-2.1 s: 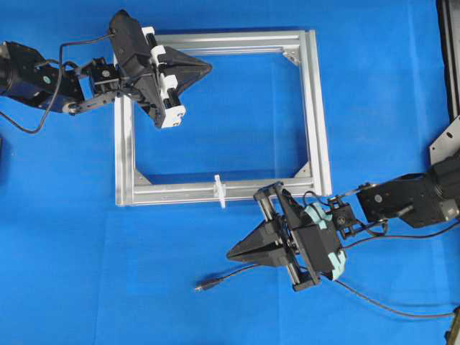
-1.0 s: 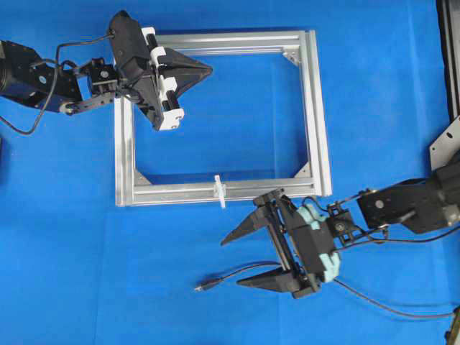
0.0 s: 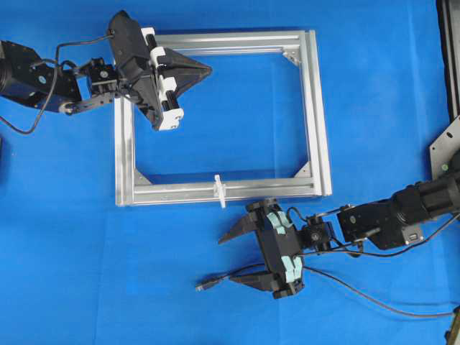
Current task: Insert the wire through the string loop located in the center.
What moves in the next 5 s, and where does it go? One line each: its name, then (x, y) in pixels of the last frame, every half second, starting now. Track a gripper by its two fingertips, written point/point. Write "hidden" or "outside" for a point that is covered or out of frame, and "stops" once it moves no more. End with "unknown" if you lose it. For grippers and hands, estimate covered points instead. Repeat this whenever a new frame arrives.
black wire with USB plug: (328, 277) (328, 275) (328, 269) (327, 267) (328, 265) (328, 265) (328, 265) (330, 263) (335, 261) (348, 254) (357, 239)
robot's right gripper: (230, 284)/(221, 245) (228, 275)/(223, 254) (227, 265)/(226, 264) (227, 267)/(226, 265) (232, 267)/(231, 265) (232, 267)/(231, 265) (232, 267)/(231, 265) (232, 267)/(231, 265) (232, 267)/(232, 265) (266, 255)/(265, 254) (278, 248)/(278, 246)

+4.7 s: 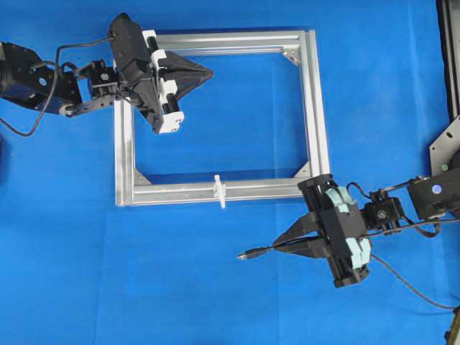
black wire with USB plug: (356, 249) (358, 230) (359, 211) (358, 209) (357, 208) (357, 206) (356, 206) (355, 206) (344, 209) (329, 215) (326, 218)
robot's left gripper: (208, 77)/(209, 80) (209, 80)/(210, 83) (210, 84)/(211, 87) (211, 85)/(212, 88) (211, 87)/(212, 90) stops
robot's right gripper: (277, 251)/(276, 249) (273, 224)/(273, 222) (272, 190)/(272, 188) (271, 184)/(271, 183) (270, 185)/(270, 183) (270, 184)/(270, 183) (270, 184)/(270, 183) (270, 185)/(270, 183) (250, 187)/(250, 186) (224, 190)/(224, 189) (218, 191)/(218, 189)

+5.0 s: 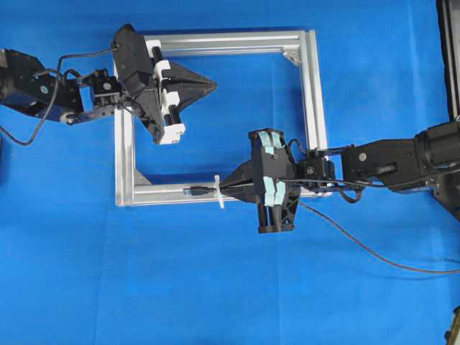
robot's left gripper: (212, 90)/(213, 93) (199, 149)/(199, 152) (189, 180)/(189, 184) (191, 181)/(191, 184) (192, 160)/(187, 210) (200, 169)/(196, 214) (202, 169)/(198, 215) (202, 169)/(198, 215) (200, 185)/(198, 200) (199, 188)/(199, 194) (199, 188)/(199, 194)
robot's right gripper: (219, 191)/(219, 189) (219, 191)/(219, 189) (219, 191)/(219, 189) (219, 191)/(219, 190) (219, 191)/(219, 190) (218, 190)/(218, 189) (218, 191)/(218, 190) (218, 191)/(218, 190) (218, 191)/(218, 189) (218, 190)/(218, 189) (219, 208)/(218, 175)

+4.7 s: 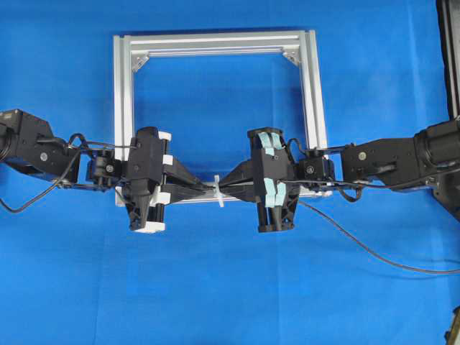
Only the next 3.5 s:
black wire with USB plug: (326, 217) (317, 220) (307, 223) (282, 229) (265, 230) (262, 228) (268, 232) (270, 233)
robot's left gripper: (199, 188)/(199, 194) (199, 187)/(199, 193) (176, 183)/(176, 189) (125, 175)/(124, 180) (91, 171)/(91, 177) (85, 171)/(84, 177) (88, 152)/(81, 197) (90, 153)/(83, 197)
robot's right gripper: (218, 191)/(218, 189) (219, 212)/(218, 168) (221, 212)/(220, 169) stops

